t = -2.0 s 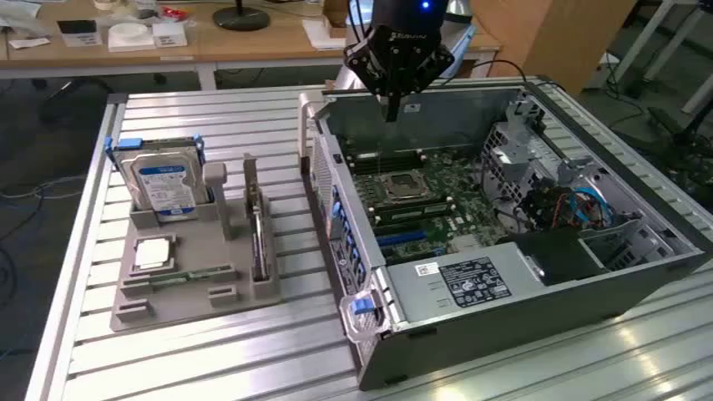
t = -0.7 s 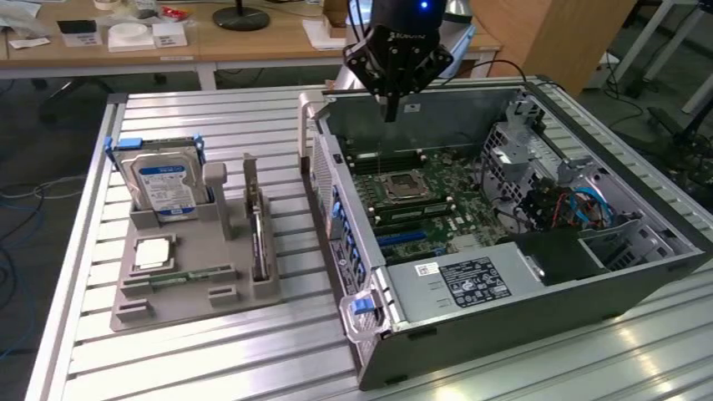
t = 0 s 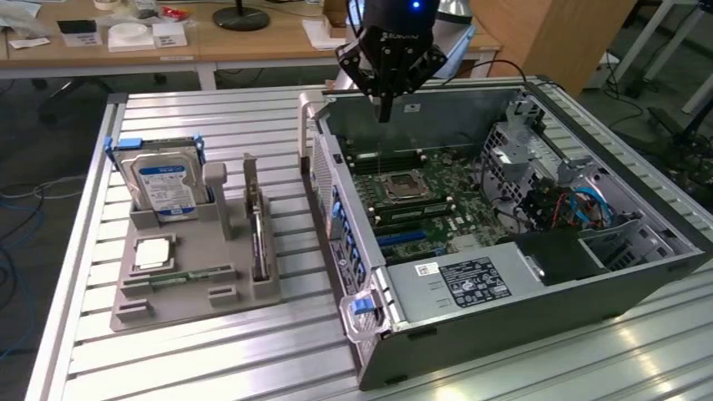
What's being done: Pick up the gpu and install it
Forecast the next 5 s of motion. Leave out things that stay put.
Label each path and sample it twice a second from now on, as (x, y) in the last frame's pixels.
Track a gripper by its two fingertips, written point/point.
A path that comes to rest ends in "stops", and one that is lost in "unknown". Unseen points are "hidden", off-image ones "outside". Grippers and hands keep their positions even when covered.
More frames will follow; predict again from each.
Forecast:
gripper: (381, 118)/(381, 118) (377, 118)/(376, 118) (370, 119)/(369, 119) (362, 119)/(362, 119) (352, 120)/(351, 120) (338, 121)/(338, 121) (324, 123)/(324, 123) (309, 124)/(308, 124) (295, 125)/(295, 125) (284, 126)/(283, 126) (272, 127)/(271, 127)

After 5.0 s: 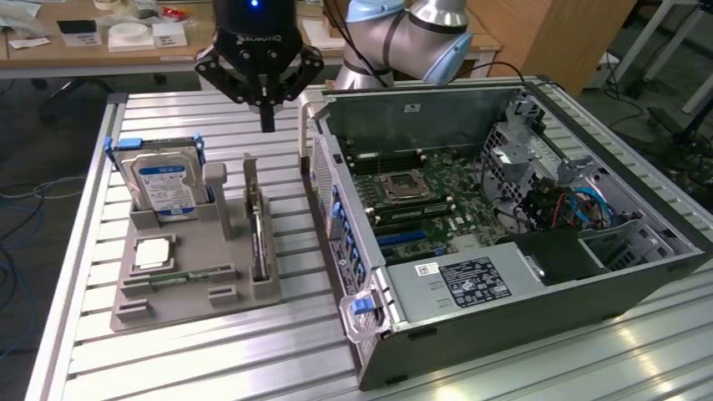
gripper: (272, 127)/(271, 127) (261, 128)/(260, 128) (251, 130)/(250, 130) (247, 130)/(246, 130) (246, 130)/(246, 130) (243, 135)/(242, 135) (243, 142)/(242, 142) (243, 149)/(243, 149) (241, 152)/(241, 152) (240, 156)/(240, 156) (240, 158)/(239, 159)

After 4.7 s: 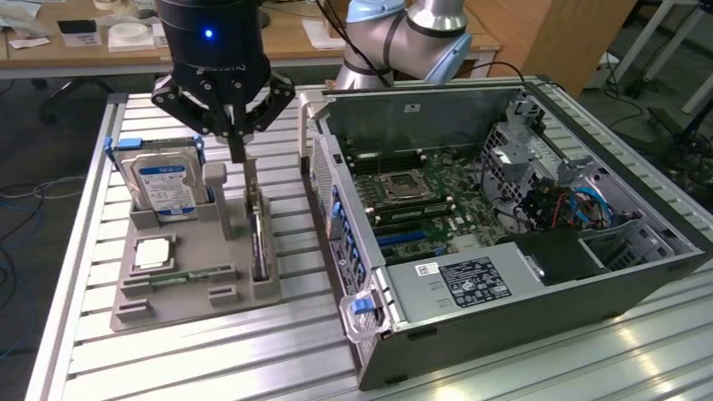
gripper: (240, 157)/(239, 157) (240, 158)/(239, 159) (240, 160)/(239, 160) (240, 160)/(239, 160) (240, 160)/(239, 160) (241, 160)/(238, 160) (249, 159)/(230, 160) (257, 158)/(222, 160) stops

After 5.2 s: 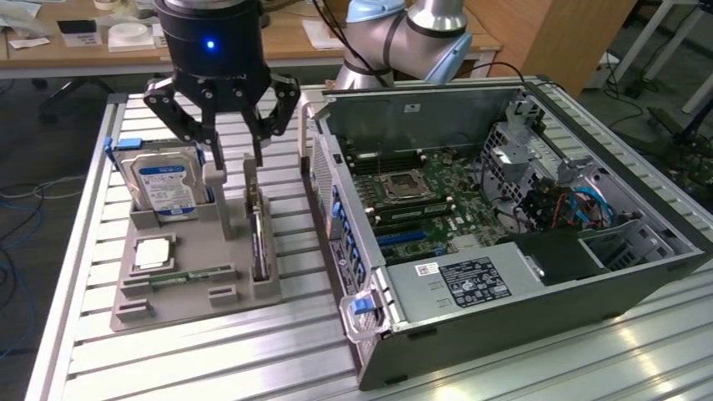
gripper: (257, 161)/(222, 163) (258, 166)/(223, 168) (259, 170)/(224, 172) (259, 173)/(225, 175) (259, 175)/(225, 178) (259, 178)/(226, 180) (260, 180)/(226, 182) (260, 180)/(226, 182) (260, 181)/(227, 184) (260, 184)/(227, 187) (260, 187)/(228, 190)

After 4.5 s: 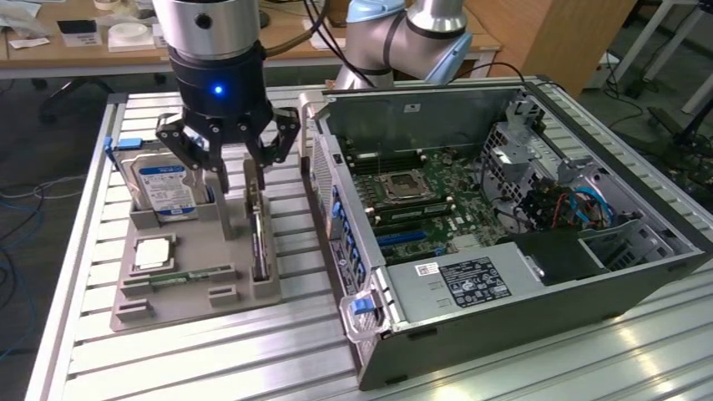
gripper: (260, 184)/(227, 187) (260, 187)/(228, 190) (261, 190)/(229, 193) (261, 192)/(229, 194) (261, 192)/(229, 194) (261, 193)/(229, 196) (261, 196)/(230, 198) (262, 198)/(230, 201) stops

